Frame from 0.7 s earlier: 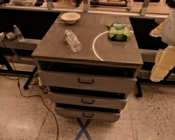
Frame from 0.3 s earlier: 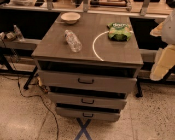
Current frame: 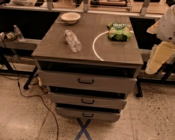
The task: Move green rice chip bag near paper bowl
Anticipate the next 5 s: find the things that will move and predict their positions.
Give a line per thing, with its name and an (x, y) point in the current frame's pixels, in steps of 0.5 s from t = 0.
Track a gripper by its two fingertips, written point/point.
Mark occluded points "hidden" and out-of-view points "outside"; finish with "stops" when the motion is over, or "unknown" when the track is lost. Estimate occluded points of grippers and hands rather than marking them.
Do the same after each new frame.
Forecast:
green rice chip bag: (119, 31) (119, 31) (119, 31) (119, 31) (119, 31) (119, 31) (119, 31) (120, 31) (122, 29) (121, 28) (108, 25)
robot gripper: (149, 72)/(148, 31) (138, 51)/(143, 18) (131, 43)/(140, 14) (127, 41)/(137, 15) (122, 39)/(135, 16) (116, 40)/(129, 20) (115, 39)/(126, 23) (116, 37)/(124, 26) (118, 33)/(123, 26) (116, 28)/(119, 24) (103, 26)/(106, 22)

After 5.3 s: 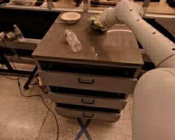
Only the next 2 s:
green rice chip bag: (99, 23) (93, 22) (89, 22) (89, 24) (88, 25)
robot gripper: (94, 23)/(97, 19) (88, 22)/(91, 18) (84, 23)/(87, 19) (84, 26)/(88, 18) (84, 31)/(91, 13)

